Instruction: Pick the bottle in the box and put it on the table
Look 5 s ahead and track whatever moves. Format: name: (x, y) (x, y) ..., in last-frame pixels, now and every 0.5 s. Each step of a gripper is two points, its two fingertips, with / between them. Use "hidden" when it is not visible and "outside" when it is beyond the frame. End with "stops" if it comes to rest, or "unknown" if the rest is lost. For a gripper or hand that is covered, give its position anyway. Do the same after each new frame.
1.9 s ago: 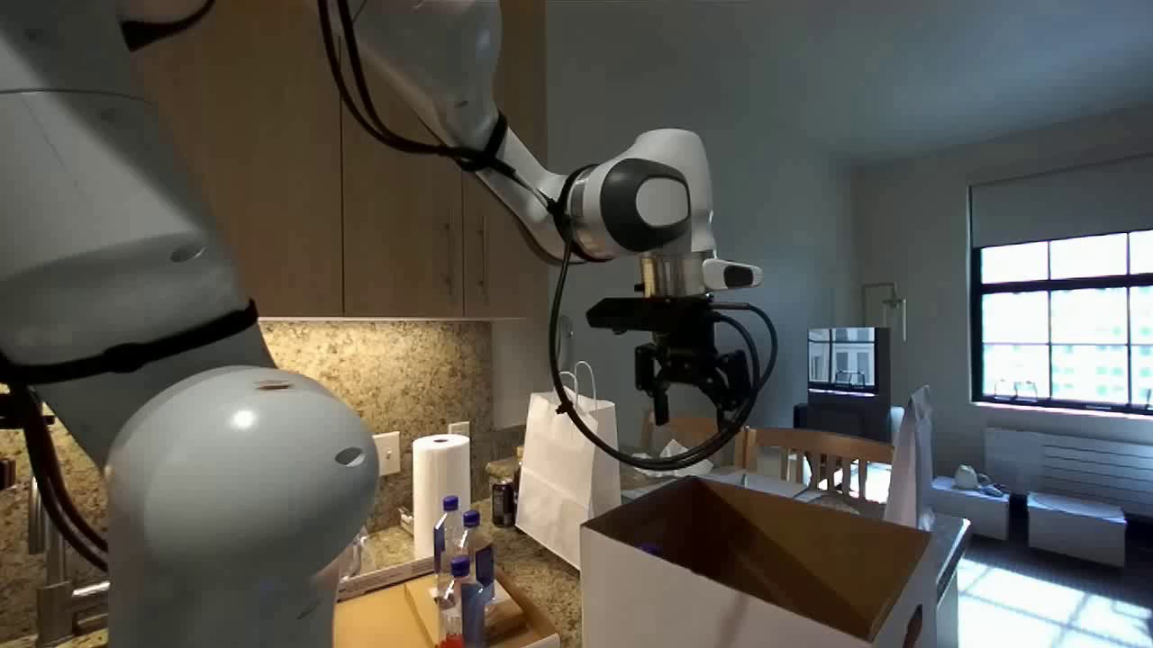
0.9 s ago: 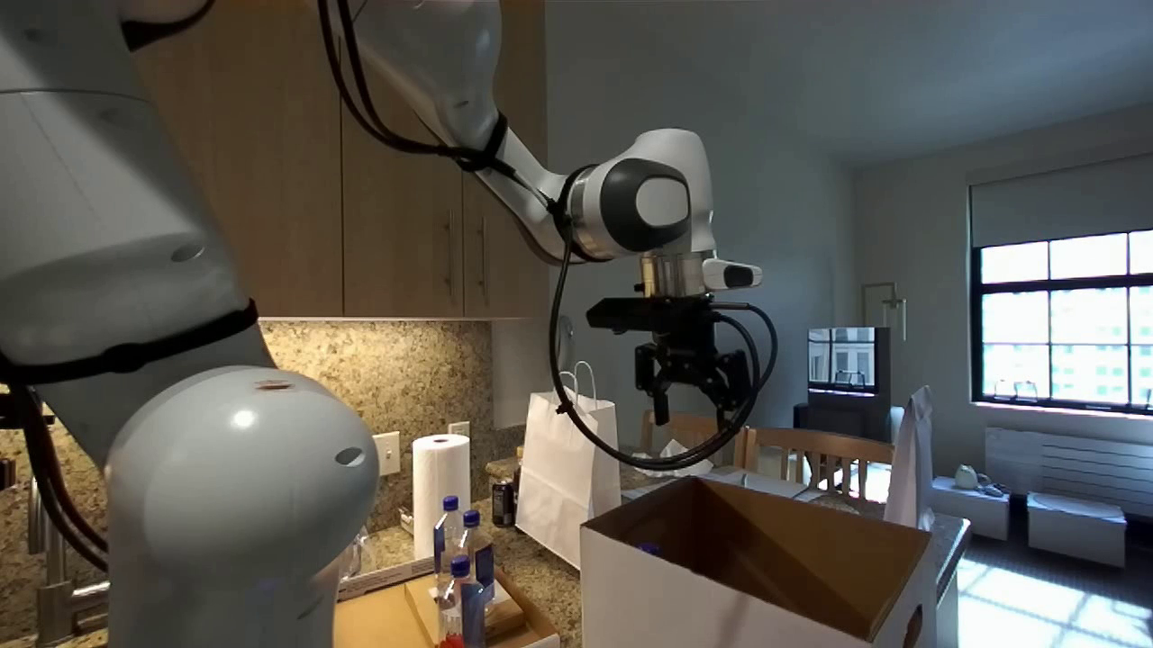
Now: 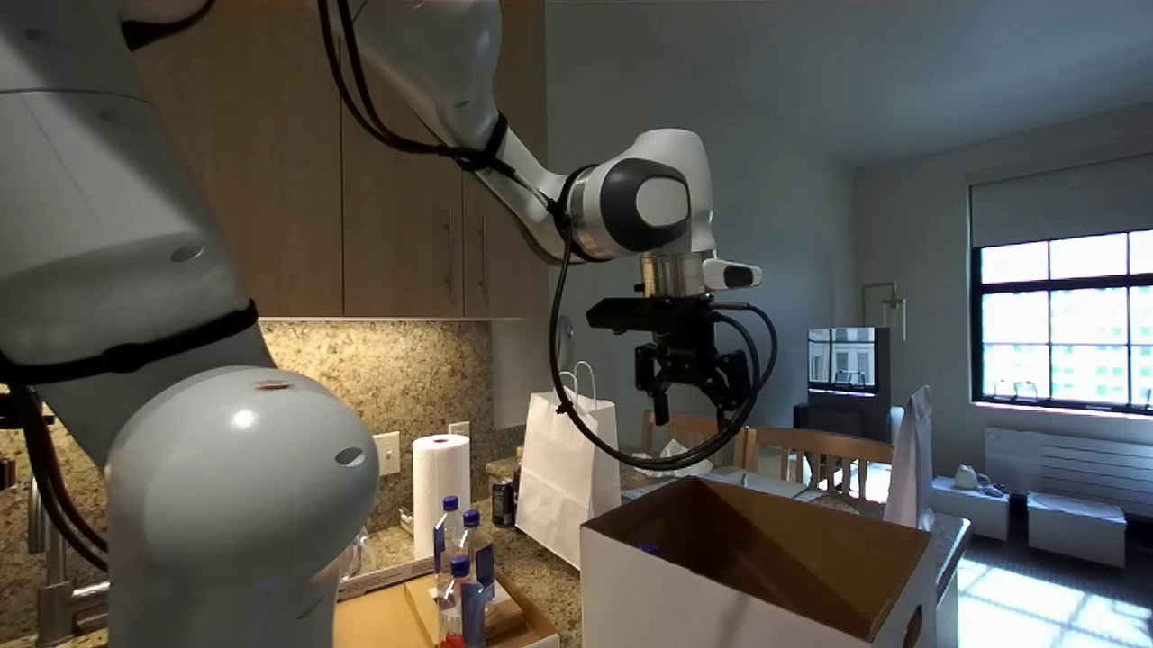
gripper: (724, 439)/(666, 425) (724, 439)/(666, 425) (723, 438)/(665, 425) (700, 444)/(649, 427) (690, 496)/(638, 478) (687, 525)/(633, 507) (688, 540)/(633, 523) (696, 536)/(642, 528) (677, 544)/(624, 542) (675, 549)/(622, 547) (669, 556)/(631, 554)

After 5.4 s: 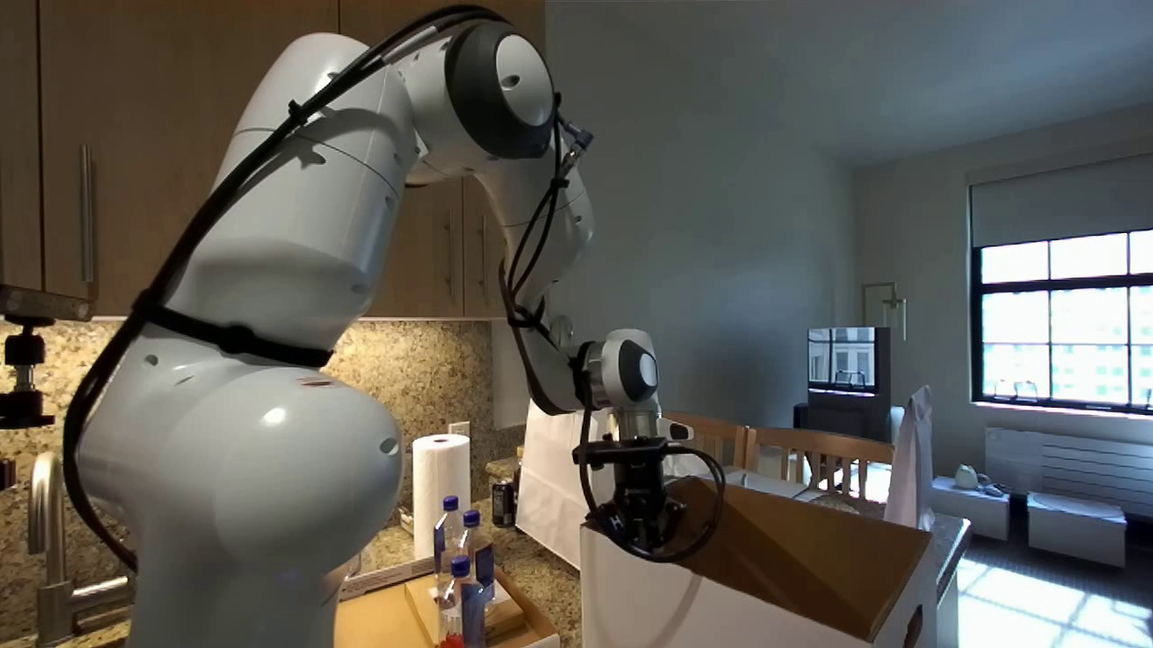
clear water bottle with blue cap: (652, 610) (652, 610) (652, 610) (652, 610) (656, 610) (658, 610) (656, 610) (656, 610) (654, 607) (641, 572) (629, 518)
gripper: (655, 575)/(639, 574) (653, 576)/(642, 576) (669, 571)/(630, 568) (680, 545)/(631, 539) (671, 552)/(646, 548) (676, 560)/(641, 554) (667, 566)/(639, 559) (661, 566)/(642, 562) (657, 561)/(639, 557) (642, 527)/(624, 523) (624, 470)/(607, 466)

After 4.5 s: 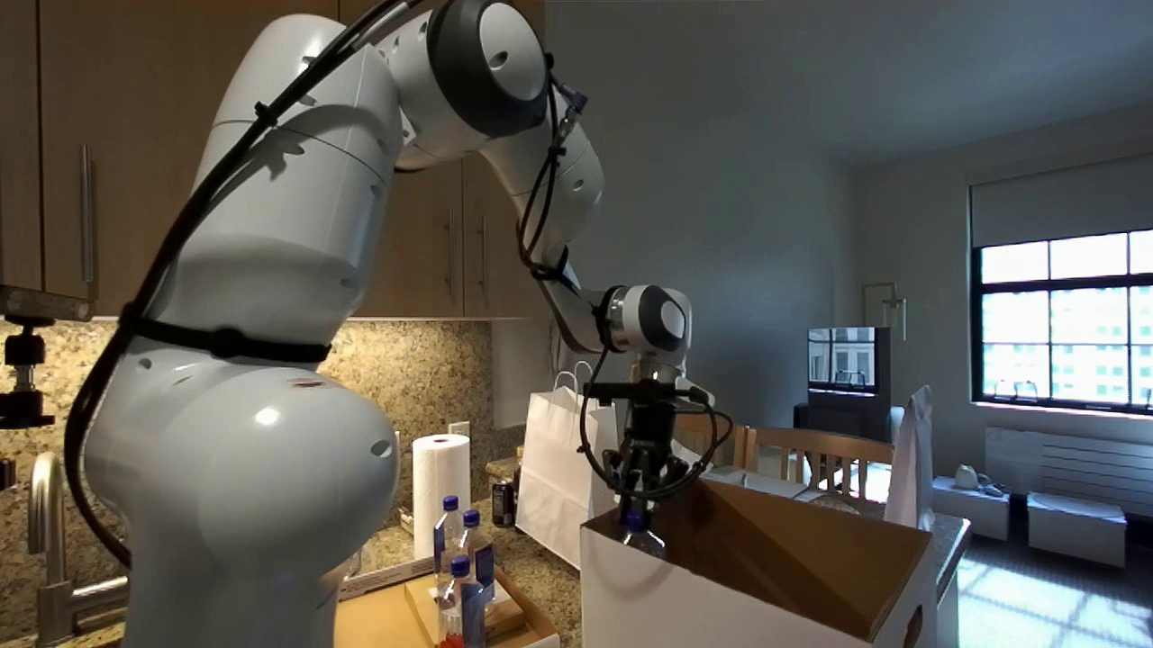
clear water bottle with blue cap: (641, 576) (630, 522) (596, 474) (537, 477) (474, 487) (411, 498) hidden (414, 502) (413, 538) (398, 591) (388, 619)
gripper: (643, 531)/(625, 527) (625, 474)/(608, 470) (589, 429)/(573, 426) (520, 414)/(506, 412) (451, 424)/(439, 425) (388, 460)/(373, 462) (359, 450)/(343, 448) (398, 460)/(386, 454) (416, 502)/(406, 495) (399, 547)/(390, 541) (391, 574)/(381, 569)

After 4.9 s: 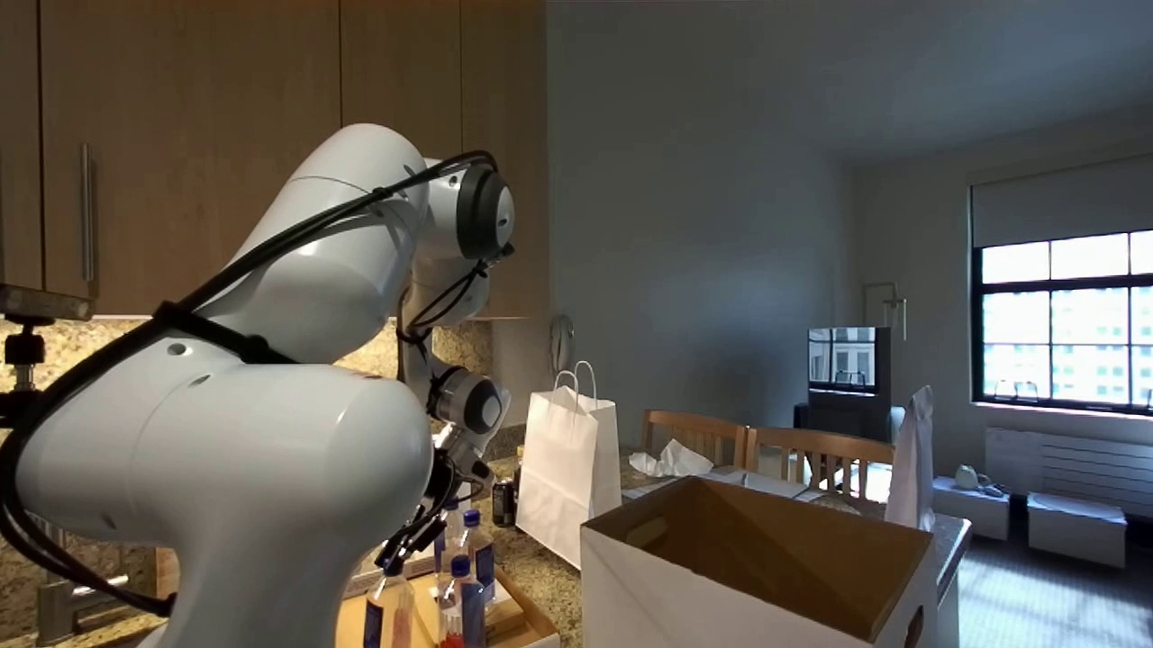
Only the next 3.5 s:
gripper: (390, 573)/(381, 568) (400, 572)/(379, 566) (419, 540)/(384, 536) (426, 512)/(390, 509) (467, 473)/(425, 477) (545, 436)/(499, 433) (649, 400)/(590, 388) (695, 390)/(629, 375)

